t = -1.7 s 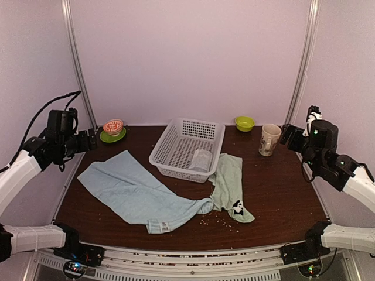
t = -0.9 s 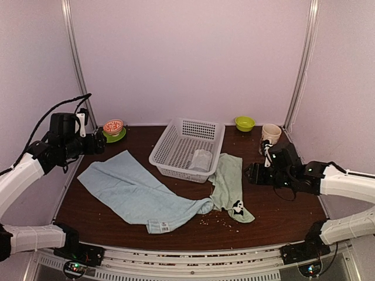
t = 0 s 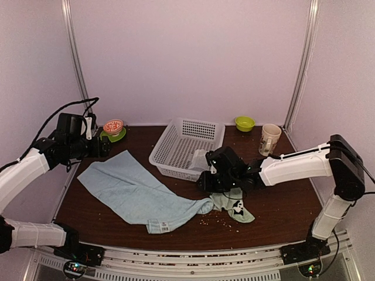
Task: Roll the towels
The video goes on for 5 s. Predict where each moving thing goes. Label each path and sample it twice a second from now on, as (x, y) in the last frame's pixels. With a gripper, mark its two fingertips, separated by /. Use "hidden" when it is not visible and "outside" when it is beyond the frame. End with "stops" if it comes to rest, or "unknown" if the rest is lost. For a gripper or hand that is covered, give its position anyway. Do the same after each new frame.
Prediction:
white plastic basket: (188, 149) (189, 141) (190, 132) stops
rolled grey towel: (201, 161) (202, 151) (202, 141) stops
light blue towel: (138, 194) (138, 194) (138, 194) (138, 194) (138, 194) (138, 194) (137, 194) (130, 191) (123, 186) (116, 183) (110, 179)
green panda towel: (229, 187) (229, 187) (229, 187) (229, 187) (229, 187) (229, 187) (229, 188) (228, 188) (225, 189) (214, 195) (204, 200)
robot's left gripper: (93, 146)/(112, 145) (92, 145)/(112, 144) (92, 145)/(112, 145) (93, 146)/(112, 145) (118, 169)/(136, 171) (175, 195)/(194, 208) (184, 214)/(189, 219) (155, 198)/(156, 198) (124, 192)/(125, 192) (85, 170)/(85, 170) (78, 172)/(98, 166)
robot's right gripper: (197, 184)/(204, 185) (200, 168)/(207, 169) (208, 151)/(216, 154) (220, 185)/(231, 183) (220, 206)/(229, 200) (224, 209)/(236, 202) (227, 202)/(240, 196) (211, 204)/(224, 196) (215, 208)/(225, 200) (210, 188)/(210, 188) (219, 176)/(219, 175)

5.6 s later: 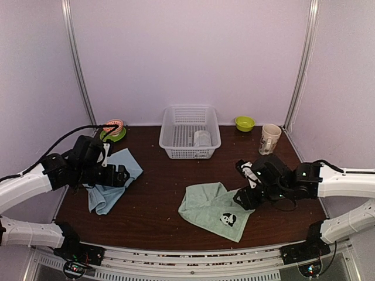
green panda towel: (216, 210) (216, 210) (216, 210) (216, 210) (217, 175) (216, 191) (217, 204) (216, 207) (216, 208) stops
robot's left gripper: (108, 174)/(129, 176) (133, 177)/(154, 183) (137, 182)/(157, 187) (136, 181)/(156, 187) (115, 161)/(137, 161) (109, 160)/(131, 159) (150, 176)/(169, 182) (192, 167)/(207, 179) (205, 170)/(215, 187) (211, 175)/(214, 198) (220, 173)/(220, 192)
robot's right gripper: (235, 199)/(246, 193) (242, 188)/(254, 187) (242, 196)/(252, 195) (245, 196)/(245, 196) (207, 123)/(207, 123) (246, 144)/(246, 144) (245, 165)/(245, 165) (247, 168)/(247, 168) (248, 175)/(248, 175) (248, 180)/(248, 180) (251, 182)/(251, 182)

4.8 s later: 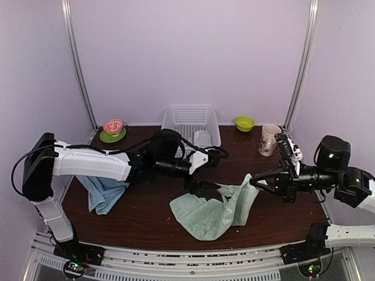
green panda towel: (217, 210) (217, 211) (204, 202) (191, 193) (177, 185) (163, 169) (148, 152) (144, 141) (144, 131) (171, 135) (203, 158)
robot's left gripper: (218, 167)/(219, 188) (221, 180)/(219, 195) (211, 172)/(211, 172) (168, 103)/(168, 103) (167, 138)/(167, 138) (165, 116)/(165, 116) (125, 75)/(125, 74) (117, 59)/(117, 59) (135, 44)/(135, 44) (144, 52)/(144, 52) (137, 113)/(137, 113)
robot's right gripper: (250, 181)/(250, 181) (250, 182)/(250, 182) (247, 189)/(249, 175) (236, 171)/(245, 162) (223, 166)/(233, 161) (221, 171)/(231, 166) (195, 202)/(208, 197) (177, 195)/(190, 191) (154, 175)/(167, 171) (191, 161)/(191, 161) (241, 153)/(241, 153)

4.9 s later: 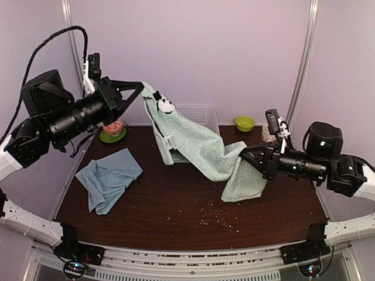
green panda towel: (203, 149) (202, 186) (203, 185) (203, 185) (202, 185) (197, 186) (188, 183) (176, 189) (176, 205) (174, 208) (174, 208)
robot's left gripper: (142, 85)/(142, 85) (134, 166)/(137, 164) (134, 171)/(149, 166) (148, 195)/(160, 191) (155, 195)/(155, 195) (149, 167)/(150, 167) (144, 155)/(144, 155) (134, 153)/(134, 153) (131, 167)/(131, 167) (134, 178)/(135, 178) (133, 179)/(134, 179)
robot's right gripper: (238, 152)/(238, 152) (233, 180)/(233, 180) (226, 179)/(235, 177) (234, 169)/(245, 167) (238, 170)/(249, 168) (225, 203)/(236, 200) (213, 205)/(224, 200) (219, 199)/(219, 198) (235, 193)/(246, 190) (228, 194)/(238, 194) (202, 209)/(212, 202)

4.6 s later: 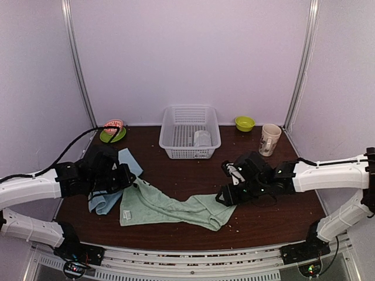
green panda towel: (174, 208) (174, 208) (174, 208) (175, 207) (183, 185) (198, 202) (214, 221) (218, 226) (218, 226) (218, 225) (213, 214)
robot's left gripper: (134, 177)/(134, 177) (133, 179)/(133, 179) (132, 179)/(132, 179) (131, 179)/(132, 178) (127, 145)/(128, 145) (122, 148)/(122, 148) (135, 183)/(150, 178) (147, 191)/(163, 196) (155, 200)/(170, 206) (160, 201)/(166, 204) (166, 206)/(167, 206)
robot's right gripper: (216, 199)/(226, 197) (203, 211)/(213, 203) (213, 209)/(217, 205) (216, 194)/(216, 194) (237, 158)/(237, 158) (274, 147)/(274, 147) (258, 173)/(258, 173) (255, 176)/(255, 176) (255, 175)/(255, 175) (255, 175)/(255, 175) (258, 172)/(258, 172)

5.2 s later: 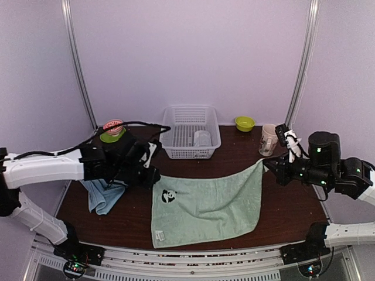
green panda towel: (209, 207) (201, 179) (196, 195) (197, 192) (198, 188) (197, 178) (197, 177) (195, 193) (197, 188) (197, 186) (196, 190)
robot's left gripper: (158, 179)/(159, 179) (119, 160)/(119, 160) (105, 162)/(105, 162) (133, 168)/(133, 168) (138, 163)/(138, 163) (139, 152)/(139, 152) (135, 150)/(136, 150) (118, 152)/(118, 152) (143, 162)/(143, 162) (141, 161)/(141, 161) (136, 178)/(137, 178)
robot's right gripper: (265, 161)/(265, 161) (281, 155)/(281, 155) (294, 160)/(294, 160) (262, 171)/(262, 171) (258, 164)/(258, 164) (254, 151)/(254, 151) (259, 147)/(259, 147) (274, 145)/(274, 145) (257, 164)/(257, 164) (253, 163)/(253, 163) (253, 177)/(253, 177)

